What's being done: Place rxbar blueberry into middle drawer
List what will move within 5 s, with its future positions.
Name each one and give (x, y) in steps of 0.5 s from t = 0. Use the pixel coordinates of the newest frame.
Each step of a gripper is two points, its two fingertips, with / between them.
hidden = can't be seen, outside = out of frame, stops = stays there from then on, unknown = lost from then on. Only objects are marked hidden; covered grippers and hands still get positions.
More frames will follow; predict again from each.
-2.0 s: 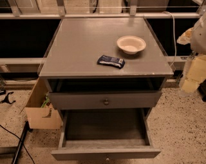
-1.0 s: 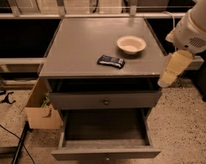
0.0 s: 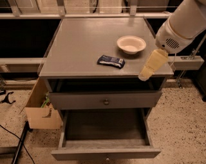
robot gripper with yellow fingers: (141, 78)/(157, 40) (135, 78)/(151, 43) (125, 76)/(140, 45) (117, 73)/(133, 43) (108, 75)/(126, 43) (109, 76)/(126, 44) (110, 77)/(128, 47) (110, 75)/(127, 49) (109, 70)/(122, 52) (109, 67)/(118, 54) (108, 68)/(119, 53)

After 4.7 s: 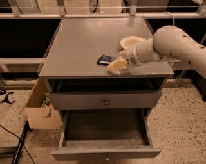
dark blue rxbar: (111, 61) (111, 61) (111, 61) (110, 62) (109, 63) (107, 63) (107, 62) (108, 60) (114, 62) (119, 67) (118, 71)
robot gripper with yellow fingers: (109, 68)/(118, 53) (107, 69)/(119, 53) (107, 69)/(119, 53) (106, 69)/(119, 54) (107, 68)/(117, 57) (108, 68)/(114, 59) (109, 66)/(114, 57) (111, 64)/(117, 55) (119, 68)/(123, 57) (125, 73)/(128, 61) (124, 77)/(127, 64)

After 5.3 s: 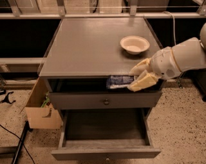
dark blue rxbar: (122, 82) (129, 93) (134, 104) (133, 112) (132, 121) (131, 122) (128, 125) (126, 126) (125, 127) (119, 133) (116, 132)
robot gripper with yellow fingers: (128, 88)/(129, 74) (135, 99)/(135, 85) (139, 111)/(140, 96) (139, 118)/(139, 104) (137, 127)/(137, 114) (137, 127)/(136, 115) (134, 130)/(133, 118) (131, 131)/(131, 119) (129, 133)/(129, 121) (123, 138)/(123, 127) (120, 137)/(120, 126)

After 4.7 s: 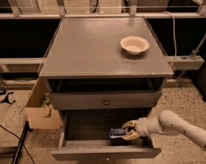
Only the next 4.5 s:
dark blue rxbar: (118, 133) (114, 131) (111, 130) (109, 129) (109, 129) stops
robot gripper with yellow fingers: (122, 138)/(123, 127) (118, 136)/(118, 125) (115, 134)/(115, 124) (113, 133)/(113, 123) (112, 134)/(112, 124) (112, 135)/(113, 125) (113, 136)/(113, 126) (113, 136)/(113, 127) (113, 136)/(113, 127) (113, 139)/(116, 120)

